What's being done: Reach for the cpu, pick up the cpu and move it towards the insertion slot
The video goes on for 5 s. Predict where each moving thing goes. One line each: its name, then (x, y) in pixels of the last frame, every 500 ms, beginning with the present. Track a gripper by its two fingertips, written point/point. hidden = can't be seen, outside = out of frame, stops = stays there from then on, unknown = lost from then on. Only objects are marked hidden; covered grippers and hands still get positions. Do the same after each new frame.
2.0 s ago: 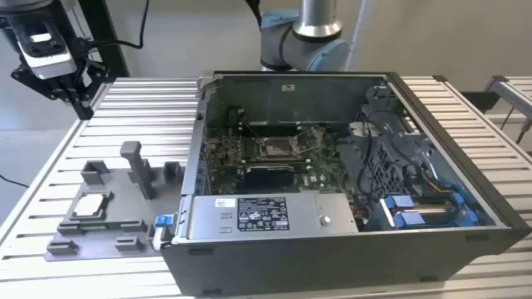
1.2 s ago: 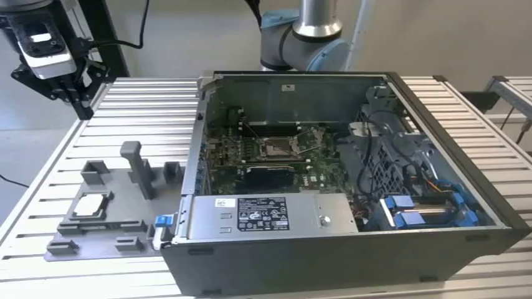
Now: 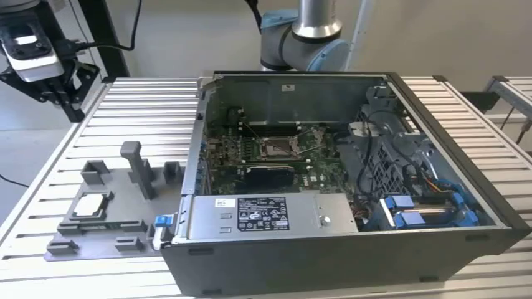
gripper: (84, 118)/(84, 118) (83, 118)/(83, 118) (83, 118)/(83, 118) (82, 118)/(82, 118) (83, 119)/(83, 119) (84, 121)/(84, 121) (84, 123)/(84, 123) (85, 125)/(85, 125) (86, 126)/(86, 126) (85, 127)/(85, 127) (108, 120)/(54, 122)

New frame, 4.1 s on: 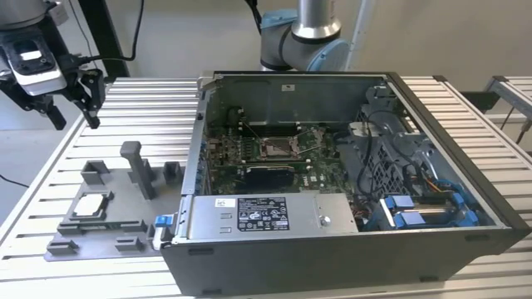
gripper: (86, 126)/(86, 126) (85, 127)/(85, 127) (108, 120)/(54, 122) (108, 122)/(55, 124) (109, 124)/(56, 126) (110, 125)/(57, 127) (112, 127)/(59, 129) (112, 127)/(60, 129) (112, 127)/(60, 129) (113, 129)/(61, 131) (113, 135)/(62, 137)

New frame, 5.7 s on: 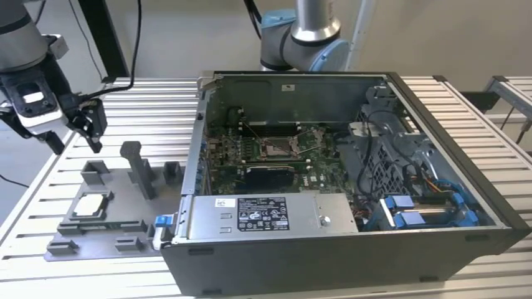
gripper: (109, 144)/(57, 146) (106, 150)/(54, 152) (105, 156)/(52, 158) (104, 161)/(52, 163) (104, 166)/(51, 168) (104, 171)/(52, 173) (105, 174)/(53, 176) (106, 177)/(55, 179) (107, 181)/(57, 183) (109, 184)/(59, 186) (110, 187)/(61, 189)

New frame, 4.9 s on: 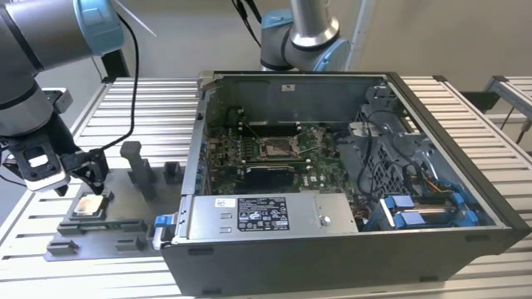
gripper: (110, 187)/(60, 189) (111, 190)/(62, 192) (112, 192)/(64, 194) (113, 194)/(65, 196) (114, 196)/(66, 198) (114, 198)/(67, 200) (115, 199)/(68, 201) (116, 199)/(69, 201) (116, 199)/(69, 202) (96, 204)/(96, 204) (96, 204)/(96, 204)

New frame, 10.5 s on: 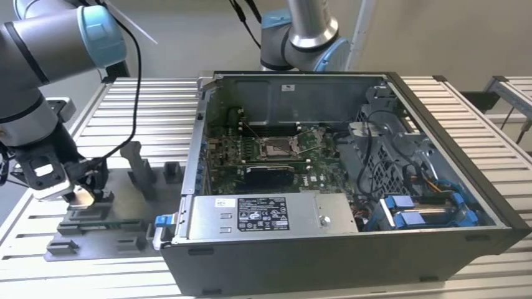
square silver CPU: (82, 198) (81, 197) (80, 195) (79, 194) (78, 193) (76, 191) (75, 189) (73, 187) (72, 185) (70, 183) (68, 181)
gripper: (91, 197)/(91, 197) (90, 196)/(90, 196) (89, 195)/(89, 195) (89, 194)/(89, 194) (88, 192)/(88, 192) (86, 191)/(86, 191) (85, 189)/(85, 189) (84, 187)/(84, 187) (82, 185)/(82, 185) (81, 183)/(81, 183) (79, 180)/(79, 180)

